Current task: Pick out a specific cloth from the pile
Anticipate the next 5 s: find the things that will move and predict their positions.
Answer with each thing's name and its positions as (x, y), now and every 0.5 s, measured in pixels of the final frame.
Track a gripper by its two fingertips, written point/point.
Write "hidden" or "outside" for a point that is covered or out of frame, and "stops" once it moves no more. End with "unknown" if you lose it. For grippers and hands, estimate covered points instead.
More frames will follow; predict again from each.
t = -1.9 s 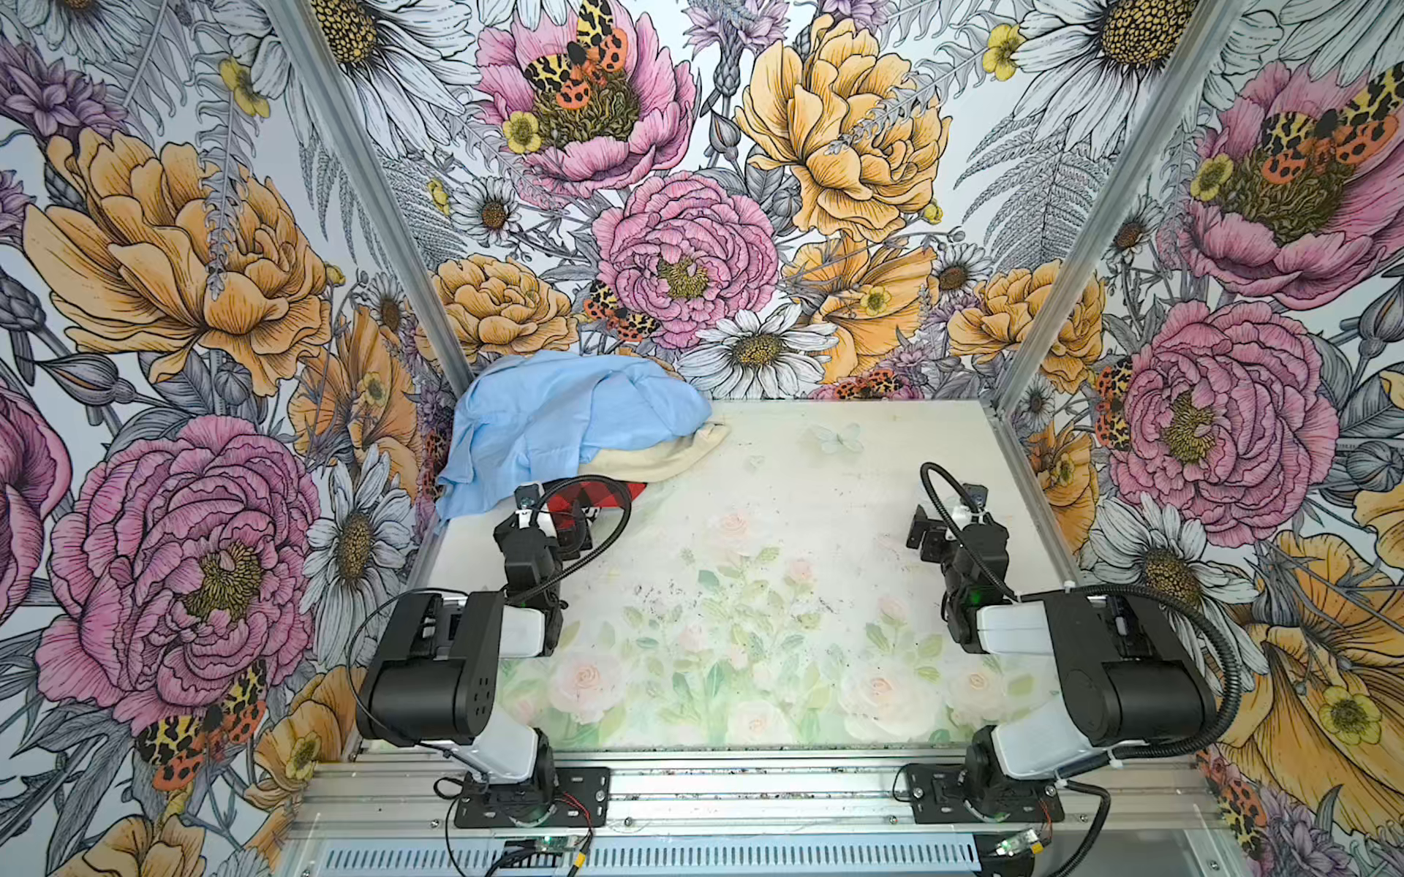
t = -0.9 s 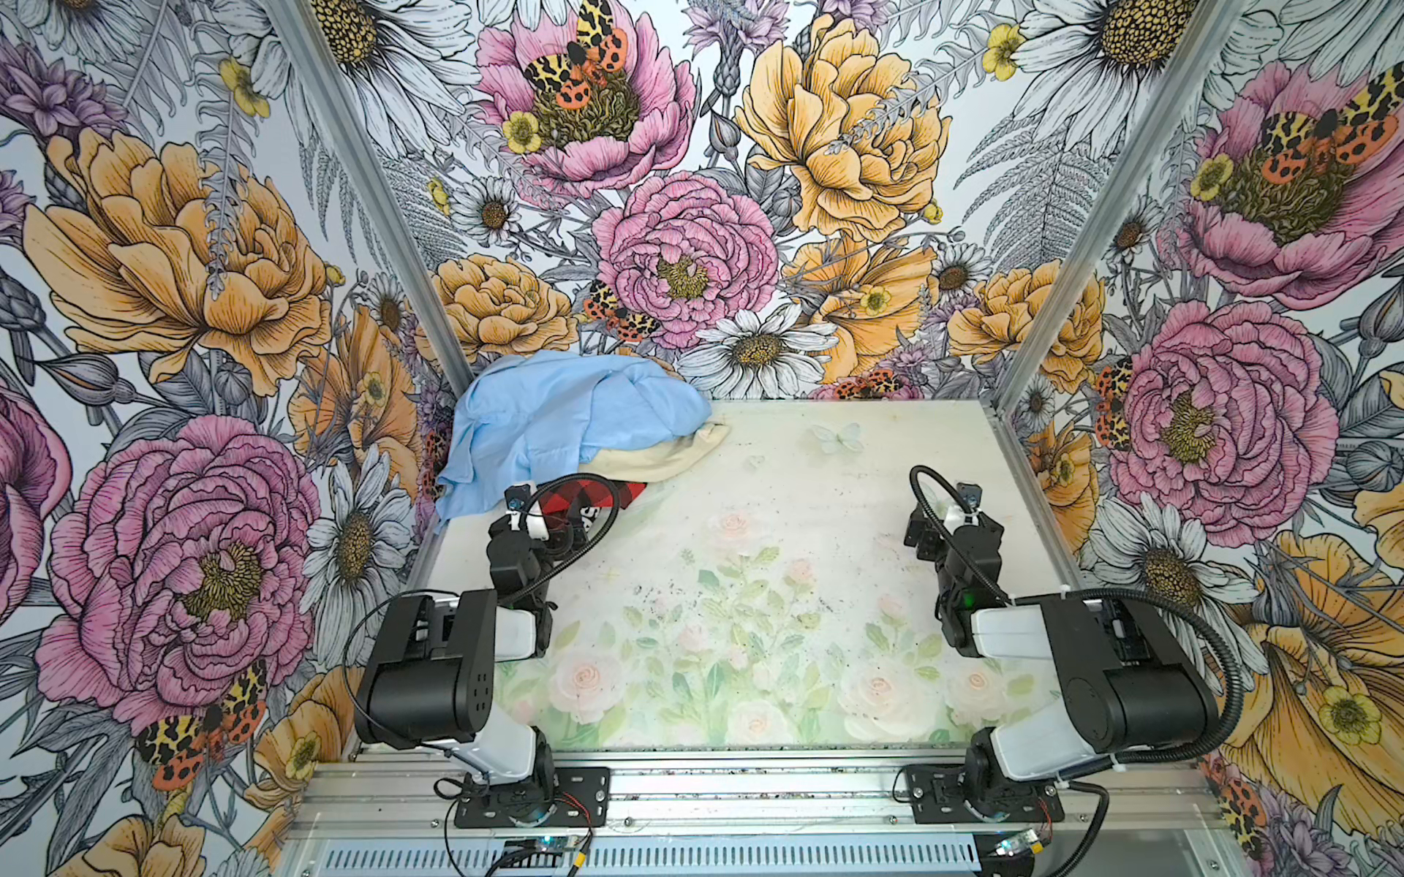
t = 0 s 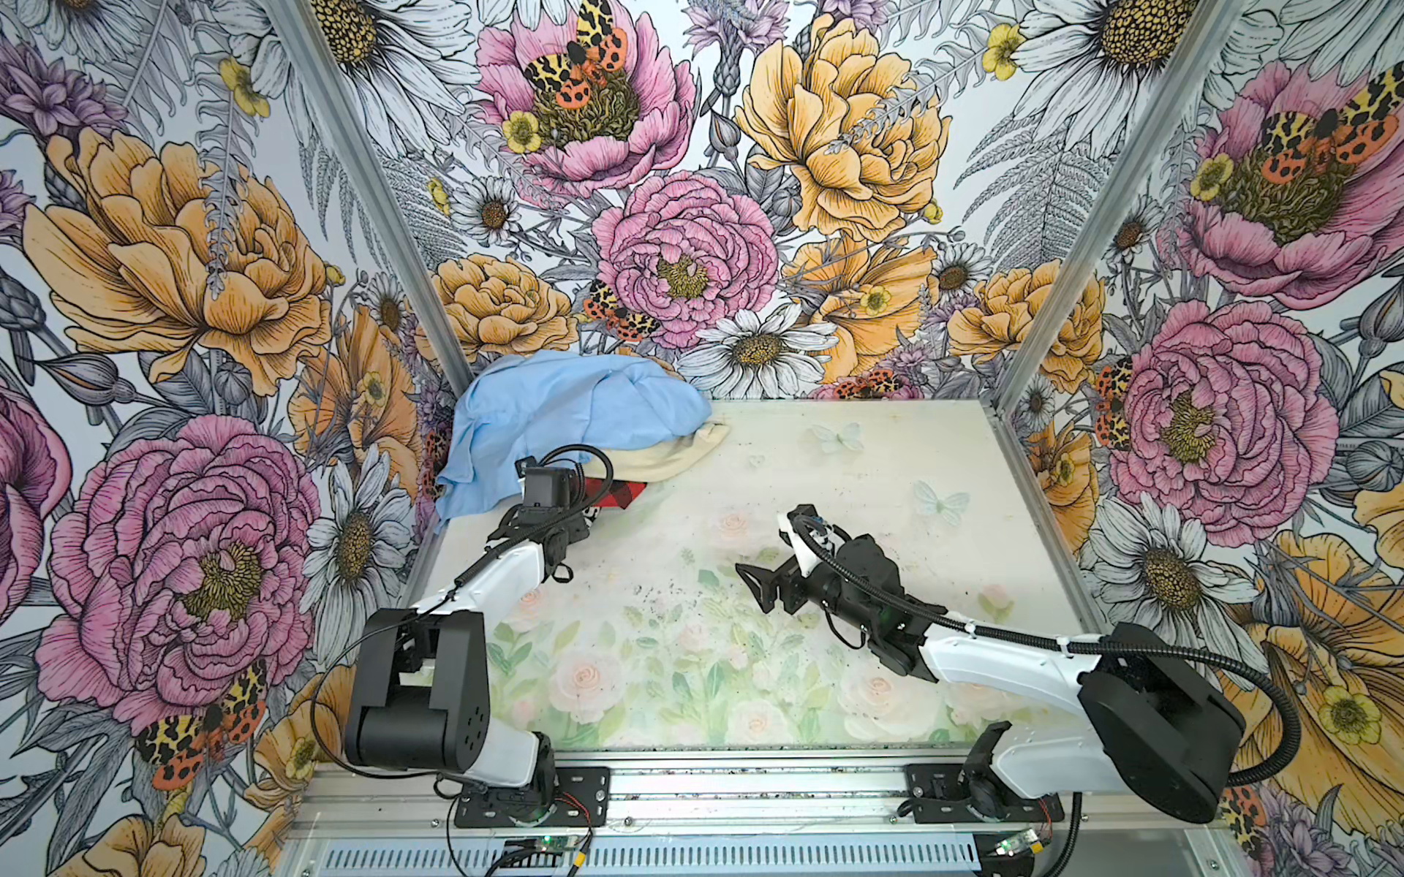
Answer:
red and black plaid shirt: (579, 500) (574, 506) (573, 506) (566, 467) (623, 342) (886, 486) (862, 551) (869, 553) (869, 553) (909, 498) (930, 415)
left gripper: (542, 509)/(599, 511) (543, 500)/(585, 508) (562, 502)/(570, 504) (544, 414)/(553, 414) (623, 232)/(634, 232) (847, 392)/(855, 400) (763, 459)/(773, 496) (843, 554)/(830, 610) (846, 536)/(835, 591) (794, 486)/(803, 533) (749, 454)/(777, 500)
right gripper: (735, 566)/(792, 539) (731, 565)/(788, 539) (735, 563)/(792, 537) (755, 542)/(810, 520) (823, 513)/(882, 506) (875, 532)/(931, 521) (881, 521)/(918, 519) (916, 523)/(935, 550) (928, 580)/(938, 585) (923, 424)/(930, 419) (983, 275)/(988, 265)

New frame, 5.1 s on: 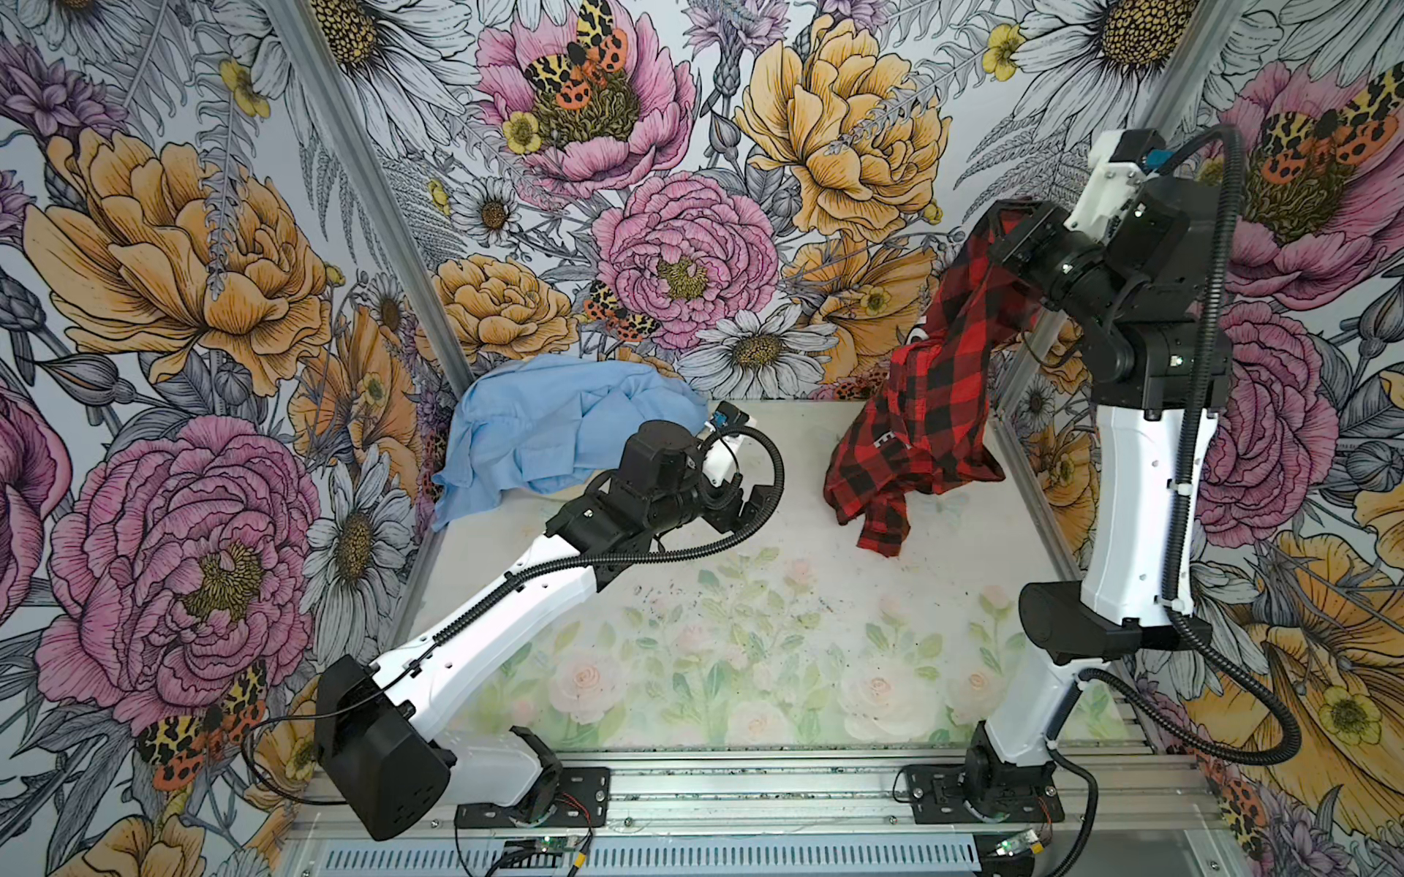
red and black plaid shirt: (932, 397) (880, 465) (886, 501) (882, 513) (881, 518) (879, 519) (877, 515) (873, 474) (904, 482) (900, 496) (892, 498)
right gripper: (998, 248)/(1003, 237) (856, 352)/(860, 343) (948, 453)/(953, 446) (896, 472)/(900, 465) (850, 480)/(854, 472) (829, 484)/(834, 478) (838, 480)/(845, 476) (871, 410)/(875, 403) (919, 434)/(924, 428) (880, 461)/(885, 455) (859, 467)/(863, 460)

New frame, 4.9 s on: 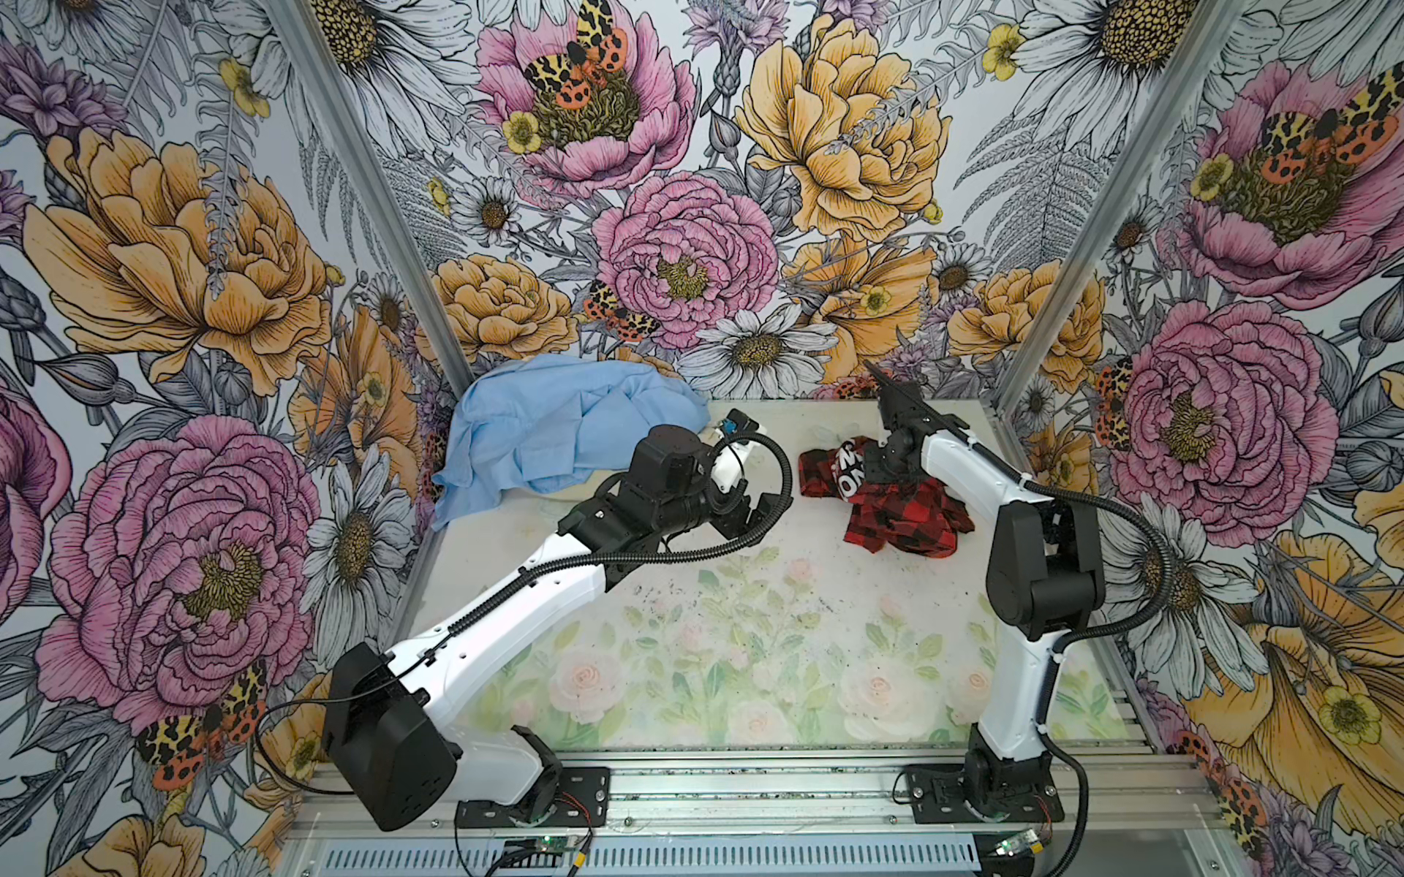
red and black plaid shirt: (893, 498) (889, 500) (888, 500) (886, 494) (893, 484) (892, 484) (885, 446) (965, 436) (930, 480) (927, 472) (925, 466)
right gripper: (862, 467)/(867, 460) (847, 469)/(851, 460) (864, 484)/(866, 457) (844, 508)/(848, 483) (851, 482)/(855, 471) (866, 471)/(872, 463) (892, 422)/(896, 415) (961, 397)/(965, 390) (913, 447)/(919, 441) stops

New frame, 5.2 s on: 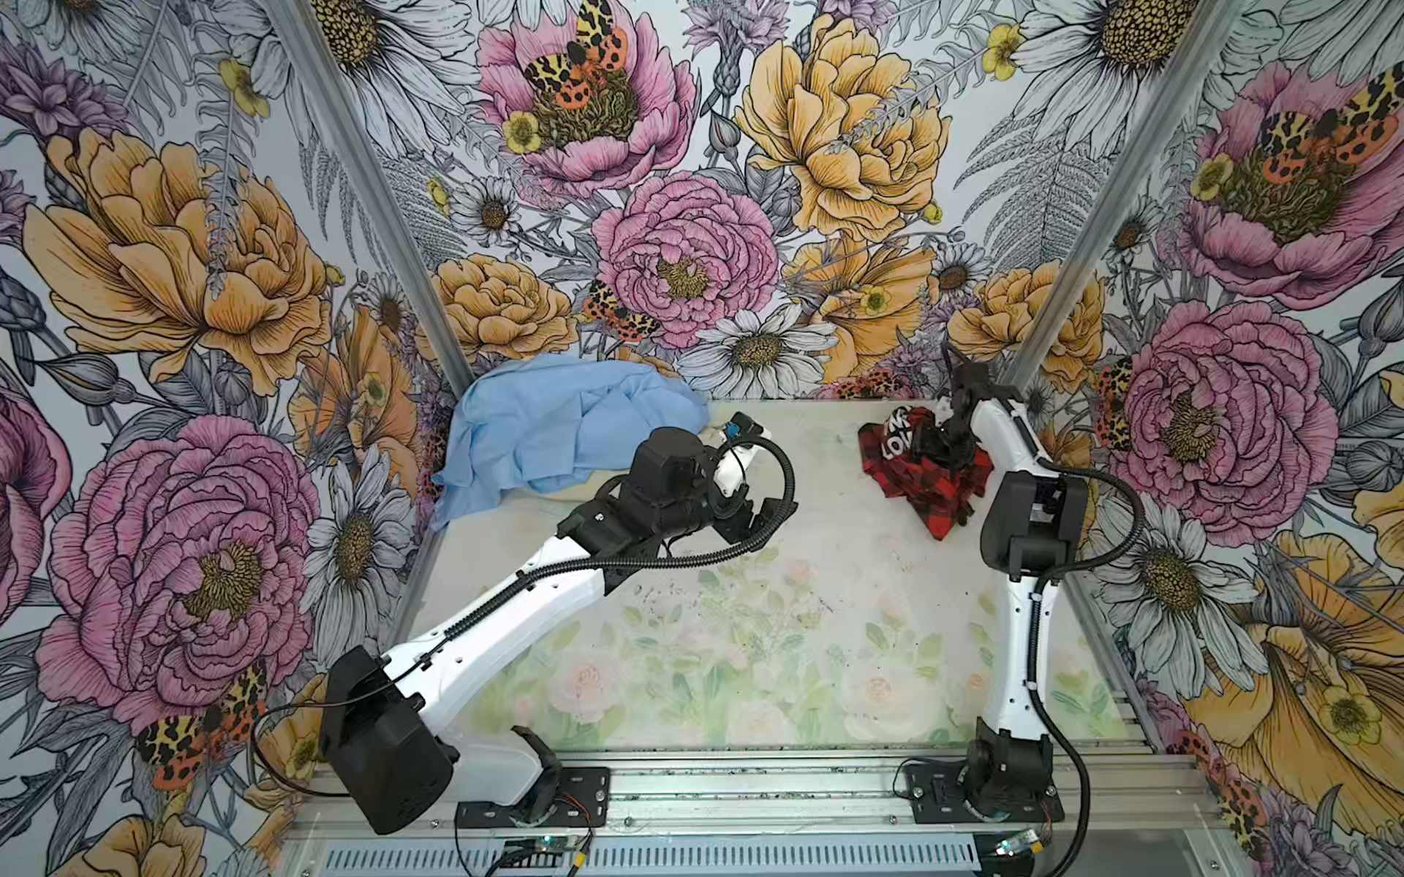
left gripper: (750, 454)/(796, 504) (752, 455)/(798, 506) (752, 456)/(798, 506) (752, 456)/(798, 506) (752, 456)/(798, 506) (752, 456)/(798, 506) (752, 456)/(798, 507) (737, 448)/(784, 495) (666, 449)/(719, 477) (550, 495)/(616, 493) (512, 527)/(583, 517)
right gripper: (917, 447)/(924, 441) (923, 433)/(929, 424) (925, 429)/(932, 417) (924, 436)/(934, 417) (926, 419)/(936, 398) (911, 436)/(924, 413) (934, 442)/(949, 418) (918, 424)/(947, 403) (885, 470)/(933, 455) (899, 526)/(958, 516) (925, 533)/(989, 519)

